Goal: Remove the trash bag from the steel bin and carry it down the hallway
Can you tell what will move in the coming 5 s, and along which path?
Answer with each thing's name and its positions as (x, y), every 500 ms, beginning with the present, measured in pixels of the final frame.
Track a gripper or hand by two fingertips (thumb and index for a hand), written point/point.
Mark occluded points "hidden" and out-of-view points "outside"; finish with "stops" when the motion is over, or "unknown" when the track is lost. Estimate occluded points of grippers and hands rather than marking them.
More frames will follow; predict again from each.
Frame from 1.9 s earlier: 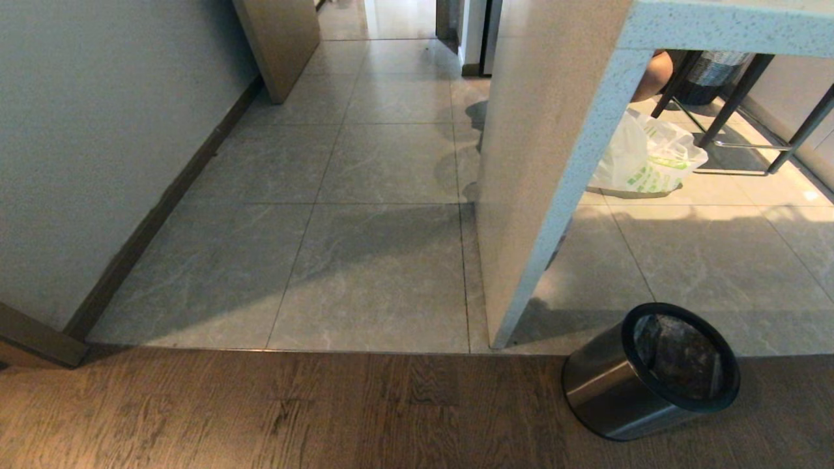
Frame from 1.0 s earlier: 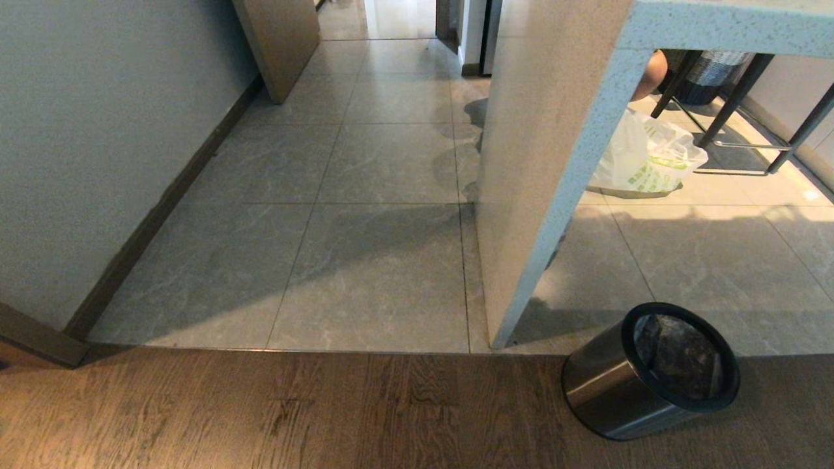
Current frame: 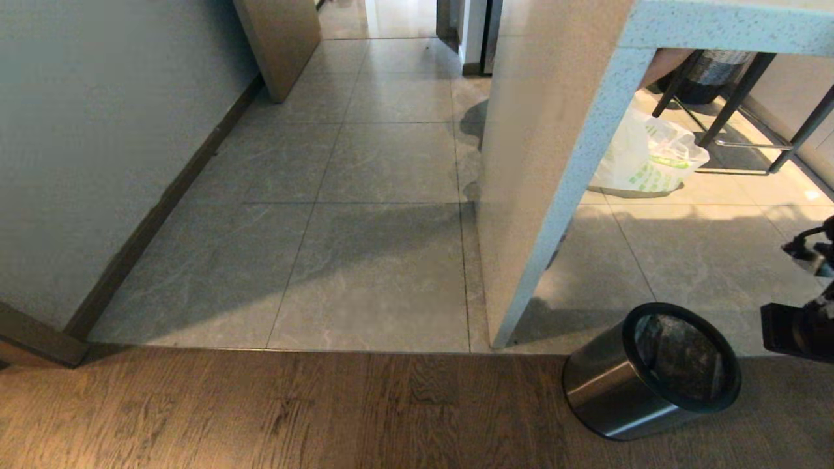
steel bin outer shell: (650, 371) (650, 371) (650, 371) (650, 371) (650, 371) (650, 371) (650, 371) (647, 369) (650, 364) (666, 357) (688, 352)
white shopping bag with green print: (642, 154) (642, 154) (642, 154) (643, 154) (644, 153) (641, 156) (641, 156) (638, 152) (646, 128) (659, 101) (662, 61)
human hand: outside outside outside outside outside (666, 132)/(670, 137) (660, 148)/(674, 154) (668, 137)/(677, 141) outside outside outside
robot's right gripper: (764, 342)/(766, 342) (691, 339)/(693, 339) (643, 346)/(669, 348) (610, 355)/(650, 356) (597, 356)/(642, 357) (588, 356)/(633, 357) (594, 345)/(618, 345) (605, 340)/(615, 340) (623, 333)/(634, 333) (639, 317)/(650, 317) (663, 322)/(676, 323)

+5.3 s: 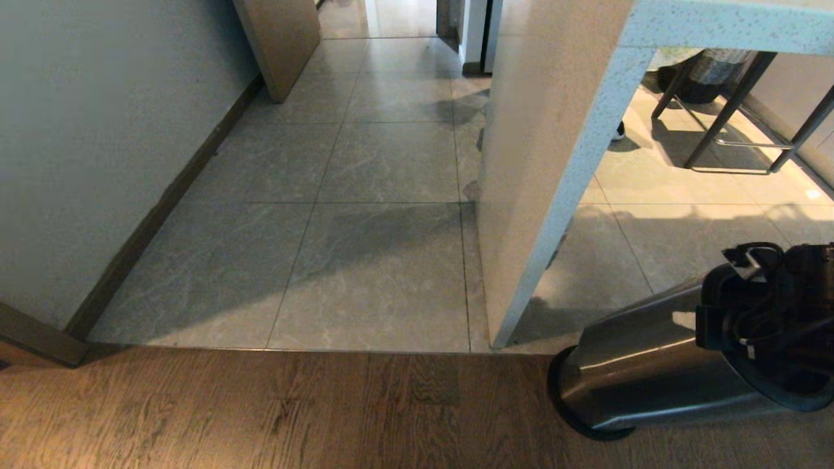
steel bin outer shell: (705, 349) (735, 348) (766, 347) (806, 352) (833, 380) (822, 356) (787, 359) (762, 363) stops
white shopping bag with green print: (658, 26) hidden hidden hidden (684, 20) (721, 56) (751, 72) (769, 81) (760, 81) (756, 83) (770, 84)
robot's right gripper: (678, 312)/(692, 313) (709, 295)/(724, 295) (774, 273)/(793, 274) outside outside (823, 287)/outside (760, 303)/(773, 307) (733, 314)/(750, 319) (728, 301)/(768, 313) (727, 308)/(731, 309) (703, 308)/(710, 311)

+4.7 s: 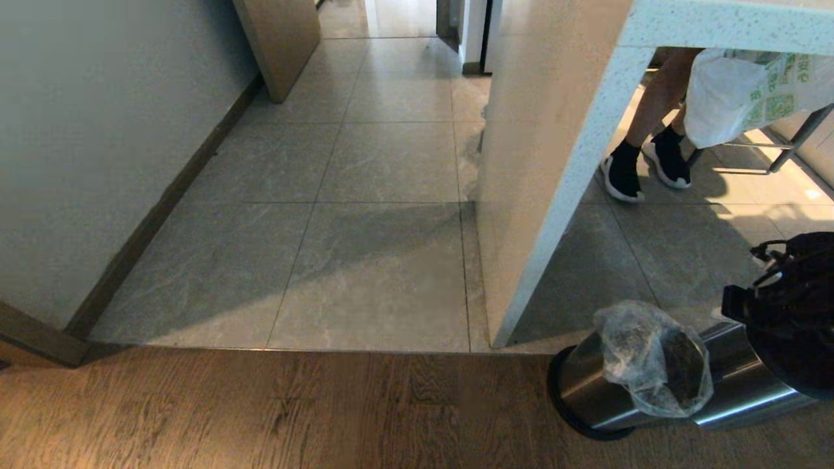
white shopping bag with green print: (756, 83) (777, 85) (803, 95) (802, 95) (792, 90) (790, 87) (784, 83) (786, 84) (781, 94) (781, 101) (754, 115)
robot's right gripper: (712, 312)/(713, 312) (697, 310)/(715, 317) (674, 317)/(708, 326) (662, 315)/(698, 324) (654, 318)/(688, 328) (655, 321)/(690, 332) (652, 318)/(687, 328) (647, 317)/(682, 327) (631, 314)/(665, 325) (647, 307)/(683, 318) (651, 305)/(686, 316)

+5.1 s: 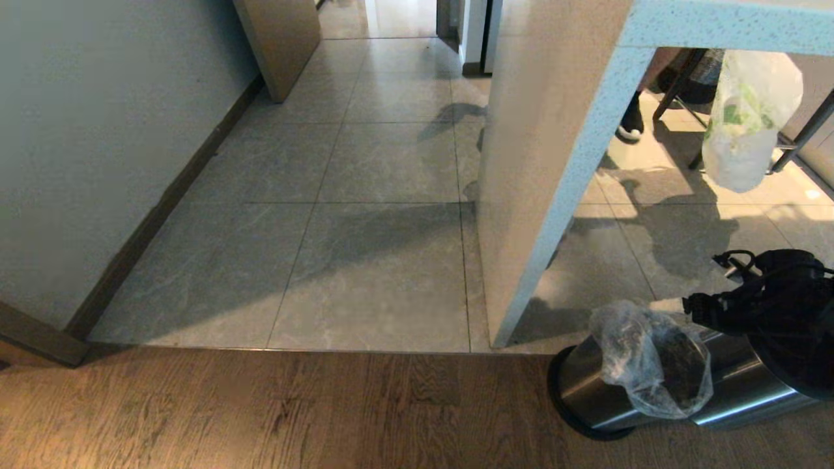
white shopping bag with green print: (751, 117) (672, 162) (654, 172) stops
robot's right gripper: (650, 305)/(686, 316) (647, 313)/(683, 325) (651, 319)/(676, 327) (662, 322)/(662, 322) (650, 322)/(651, 323) (635, 317)/(636, 317) (631, 315)/(643, 319) (633, 311)/(657, 322) (643, 313)/(665, 331) (642, 310)/(663, 330) (628, 303)/(653, 316)

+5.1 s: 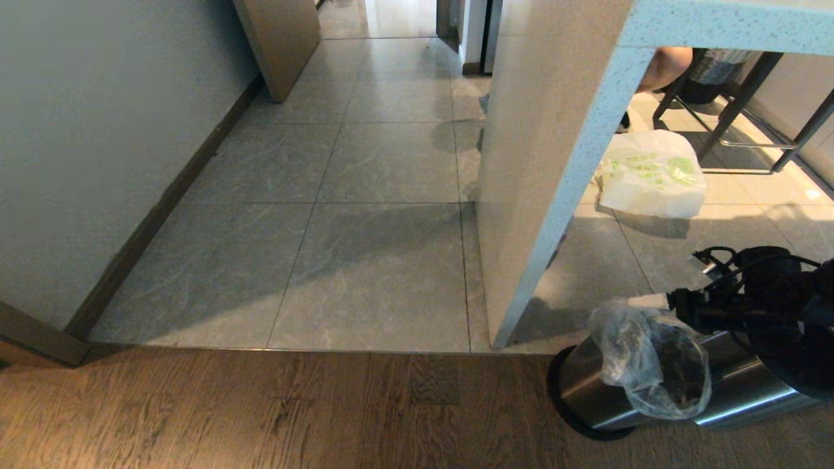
clear plastic trash bag: (649, 360) (649, 360) (650, 360) (652, 360) (653, 361) (652, 360) (649, 359) (652, 353) (654, 347) stops
robot's right gripper: (628, 301)/(653, 314) (623, 303)/(651, 313) (622, 316)/(652, 321) (621, 319)/(652, 323) (629, 335)/(661, 337) (627, 339)/(658, 340) (623, 338)/(648, 338) (634, 336)/(634, 336) (644, 329)/(644, 329) (660, 314)/(661, 314) (655, 325)/(672, 325)

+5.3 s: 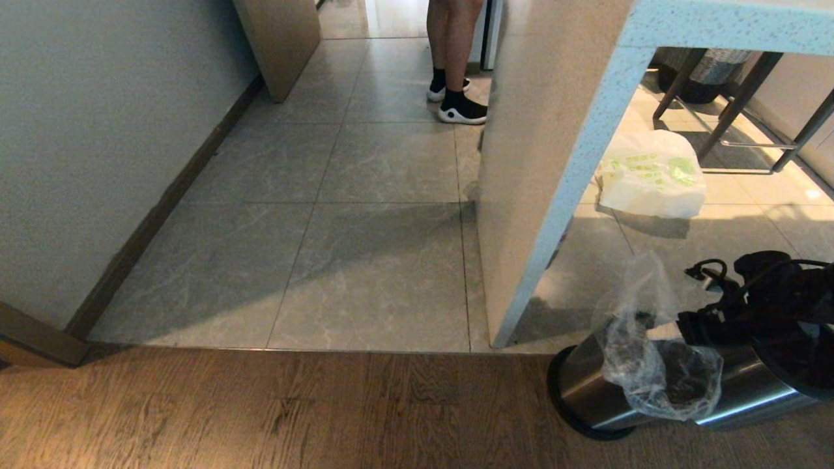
robot's right gripper: (647, 333)/(673, 334) (631, 348)/(659, 354) (636, 341)/(665, 349) (632, 345)/(662, 354) (623, 347)/(652, 356) (622, 348)/(653, 354) (624, 341)/(658, 344) (619, 343)/(653, 344) (615, 341)/(649, 340) (624, 342)/(633, 342) (636, 332)/(637, 332)

